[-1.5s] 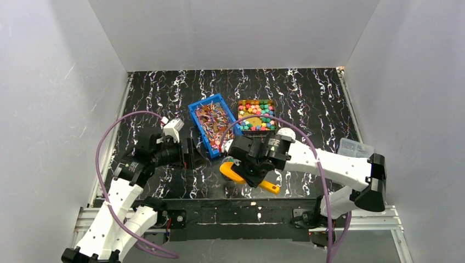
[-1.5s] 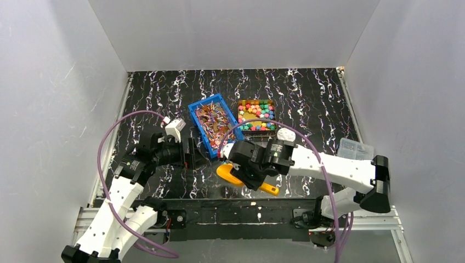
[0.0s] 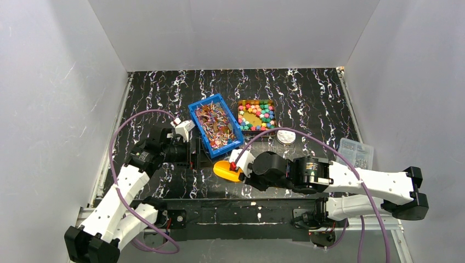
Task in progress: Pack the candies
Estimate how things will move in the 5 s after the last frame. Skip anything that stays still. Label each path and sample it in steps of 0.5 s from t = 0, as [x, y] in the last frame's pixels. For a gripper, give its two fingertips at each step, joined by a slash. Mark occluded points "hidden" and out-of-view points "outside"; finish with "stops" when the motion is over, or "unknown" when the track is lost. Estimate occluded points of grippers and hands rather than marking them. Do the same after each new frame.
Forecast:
yellow plastic scoop: [239, 174] [245, 164] [261, 136] [270, 128] [270, 121] [269, 116] [267, 116] [265, 117] [263, 118] [265, 120] [266, 122]
robot's right gripper: [245, 180]/[248, 173] [253, 172]/[256, 166] [267, 140]/[272, 135] [277, 129]/[281, 124] [280, 121]/[284, 116] [273, 125]/[278, 122] [270, 131]/[275, 128] [270, 127]/[276, 125] [265, 122]/[270, 120] [265, 126]/[270, 124] [268, 125]/[273, 123]

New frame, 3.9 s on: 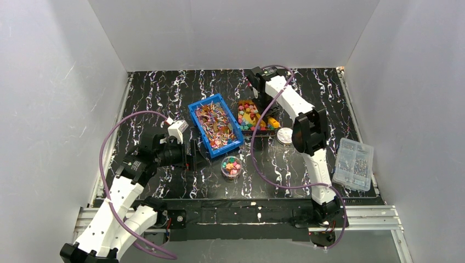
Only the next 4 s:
yellow plastic scoop: [263, 118] [265, 120] [266, 122] [267, 119] [264, 127] [259, 147] [259, 164] [258, 178] [255, 180]
robot's right gripper: [267, 124]/[273, 122] [264, 125]/[269, 123] [267, 126]/[272, 124] [270, 123]/[275, 120] [265, 134]/[270, 130] [262, 163]/[267, 158] [263, 181]/[268, 176] [258, 185]/[263, 180] [257, 187]/[262, 182]

